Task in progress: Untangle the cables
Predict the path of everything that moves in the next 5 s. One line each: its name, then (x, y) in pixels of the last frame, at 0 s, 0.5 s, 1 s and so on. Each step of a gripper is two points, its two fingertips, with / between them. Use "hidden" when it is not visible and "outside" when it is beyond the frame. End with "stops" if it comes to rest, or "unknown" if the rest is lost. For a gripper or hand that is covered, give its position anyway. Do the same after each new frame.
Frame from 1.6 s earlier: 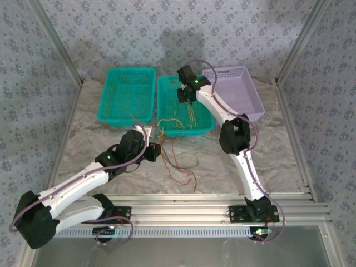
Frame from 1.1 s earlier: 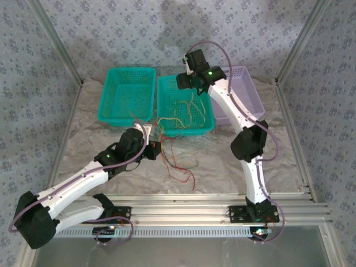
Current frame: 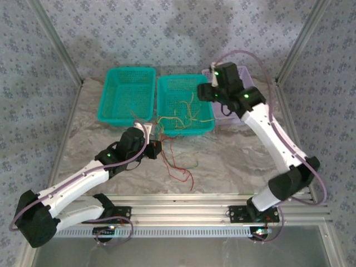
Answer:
yellow cable: (195, 112) (194, 114) (192, 116) (191, 117) (191, 116) (195, 93) (189, 113) (187, 111) (186, 111) (189, 106) (191, 101)
red cable: (156, 133) (153, 133) (151, 133) (149, 133) (149, 133) (149, 133) (149, 133) (149, 133) (150, 134) (151, 132) (152, 129)
red cable: (176, 162) (174, 163) (171, 163) stops
red cable: (172, 166) (170, 165) (168, 164) (166, 163) (166, 163) stops
robot's right gripper: (201, 90)/(216, 89) (194, 113)/(207, 111) (183, 118)/(196, 114) (185, 121)/(192, 118) (185, 110)/(186, 110) (183, 83)/(183, 83) (172, 100)/(172, 100) (175, 104)/(175, 104) (175, 105)/(175, 105) (171, 102)/(180, 101) (177, 82)/(191, 80)

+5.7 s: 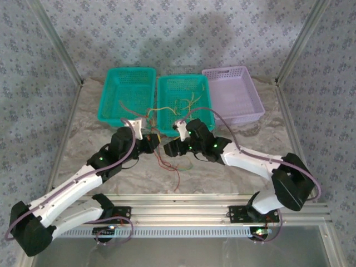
yellow cable: (159, 123) (154, 118) (151, 118) (158, 125) (175, 129) (161, 129) (151, 127) (156, 128) (162, 130) stops
red cable: (147, 125) (143, 122) (142, 124) (160, 125) (186, 128) (215, 126) (228, 107) (232, 98) (235, 94) stops
red cable: (167, 160) (164, 159) (165, 160) (172, 160) (196, 151) (202, 152) stops
red cable: (164, 157) (160, 154) (161, 156) (169, 154) (185, 145) (184, 148) (179, 156) (179, 159) stops
green cable: (153, 130) (149, 126) (147, 128) (149, 132) (151, 136) (146, 136) (143, 136) (144, 136) (145, 136) (147, 137) (148, 136)
green cable: (171, 156) (169, 155) (169, 156) (173, 156) (181, 147) (187, 148) stops
green cable: (161, 146) (157, 144) (158, 146) (163, 146) (173, 140) (180, 140) (181, 141) stops
robot's left gripper: (159, 136)/(159, 136) (159, 136)/(159, 136) (159, 136)/(159, 136) (152, 140)/(152, 140) (148, 138)/(148, 138) (133, 133)/(133, 133) (135, 135)/(135, 135) (140, 140)/(140, 140) (143, 141)/(143, 141) (145, 142)/(145, 142) (147, 140)/(147, 140)
robot's right gripper: (165, 147)/(174, 141) (153, 141)/(161, 134) (155, 136)/(156, 135) (177, 126)/(177, 125) (212, 118)/(212, 118) (244, 128)/(244, 128) (258, 117)/(258, 117) (263, 98)/(263, 98) (256, 96)/(256, 96) (244, 93)/(248, 94) (240, 79)/(252, 83)

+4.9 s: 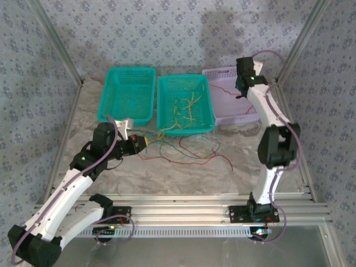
yellow cable: (164, 131) (162, 129) (162, 128) (161, 127) (160, 127) (159, 127) (163, 123) (175, 124) (189, 131) (239, 151) (238, 149)
red cable: (202, 151) (202, 151) (202, 151) (202, 151) (202, 151) (202, 151) (209, 150) (218, 149) (225, 148) stops
red cable: (179, 160) (179, 160) (179, 160) (179, 160) (179, 160) (178, 159) (187, 152) (200, 149) (209, 153) stops
green cable: (149, 137) (147, 135) (146, 135) (145, 135) (144, 136) (144, 135) (142, 134) (138, 133) (133, 132) (124, 131) (125, 117)
green cable: (189, 150) (189, 150) (188, 150) (188, 150) (188, 150) (187, 149) (192, 144) (201, 143) (209, 146) (212, 147) (212, 147)
green cable: (182, 143) (182, 143) (182, 143) (182, 143) (182, 143) (181, 142) (184, 140) (190, 140) (197, 144) stops
robot's left gripper: (147, 141)/(147, 141) (144, 138)/(144, 138) (146, 136)/(146, 136) (144, 138)/(144, 138) (142, 137)/(142, 137) (141, 137)/(141, 137) (139, 140)/(139, 140) (132, 139)/(132, 139) (121, 135)/(121, 135) (118, 128)/(118, 128) (137, 108)/(137, 108)
robot's right gripper: (244, 83)/(256, 86) (190, 121)/(200, 119) (162, 147)/(170, 142) (160, 145)/(168, 140) (158, 150)/(164, 145) (165, 144)/(166, 144) (186, 127)/(186, 127) (234, 117)/(234, 117) (261, 126)/(261, 126) (263, 130)/(263, 130) (257, 130)/(257, 130)

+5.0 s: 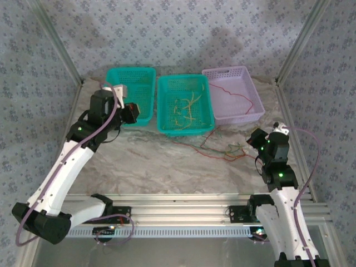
yellow cable: (238, 149) (237, 148) (236, 147) (235, 147) (239, 144) (237, 138) (231, 133) (228, 131) (228, 123) (220, 108) (210, 91)
red cable: (224, 149) (224, 149) (224, 149) (224, 149) (225, 149) (223, 154) (218, 162) (217, 168) stops
red cable: (208, 152) (208, 152) (208, 152) (208, 152) (210, 153) (209, 156) (205, 161) stops
green cable: (125, 117) (121, 113) (117, 109) (113, 105) (108, 106) stops
green cable: (212, 147) (212, 147) (212, 147) (212, 147) (216, 146) (219, 150) (220, 160) (217, 156) (213, 147) (215, 151) (217, 160)
green cable: (198, 144) (198, 144) (198, 144) (198, 144) (200, 144) (202, 148) (202, 154) stops
robot's left gripper: (136, 108)/(136, 108) (122, 99)/(122, 99) (122, 108)/(127, 104) (123, 97)/(138, 90) (147, 115)/(163, 111) (165, 143)/(179, 140) (187, 145)/(200, 142) (195, 150)/(205, 148) (192, 161)/(203, 159) (192, 165)/(203, 164) (192, 162)/(203, 162)
robot's right gripper: (257, 130)/(257, 130) (250, 128)/(250, 128) (249, 126)/(249, 126) (247, 126)/(247, 126) (247, 120)/(247, 120) (243, 116)/(243, 116) (236, 106)/(236, 106) (233, 103)/(233, 103) (240, 83)/(240, 83) (236, 65)/(236, 65) (234, 38)/(234, 38)

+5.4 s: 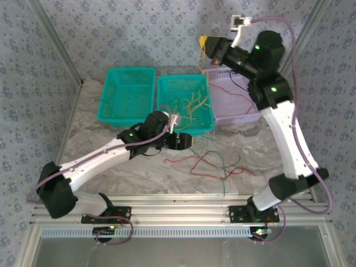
yellow cable: (202, 78) (193, 90) (184, 102) (185, 105) stops
green cable: (220, 166) (220, 167) (220, 167) (220, 167) (220, 167) (220, 167) (219, 167) (216, 166) (214, 164) (192, 123) (145, 102)
robot's left gripper: (180, 140)/(192, 141) (156, 133)/(171, 134) (150, 133)/(166, 133) (150, 134)/(167, 135) (153, 135)/(168, 135) (154, 136)/(170, 135) (154, 136)/(170, 135) (155, 136)/(170, 136) (152, 136)/(170, 136) (135, 129)/(154, 126) (109, 128)/(128, 121)
robot's right gripper: (202, 39)/(202, 39) (183, 60)/(183, 60) (177, 87)/(180, 88) (181, 75)/(193, 74) (213, 118)/(228, 117) (215, 159)/(228, 158) (215, 157)/(227, 156) (218, 156)/(220, 156) (220, 141)/(220, 141) (192, 107)/(192, 107) (141, 83)/(141, 83)

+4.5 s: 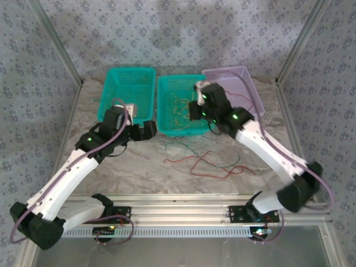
green cable: (192, 123) (145, 102) (140, 109) (140, 108) (139, 105) stops
robot's left gripper: (134, 129)/(154, 126) (109, 129)/(128, 121) (104, 131)/(122, 121) (104, 129)/(121, 118) (90, 121)/(100, 103) (83, 111)/(91, 96) (93, 101)/(101, 89) (97, 101)/(102, 93) (99, 99)/(101, 95) (100, 98)/(100, 98) (104, 85)/(104, 85)
robot's right gripper: (191, 106)/(191, 106) (141, 84)/(141, 84) (139, 94)/(139, 94) (136, 94)/(145, 92) (139, 76)/(151, 72) (156, 93)/(169, 85) (164, 100)/(177, 91) stops

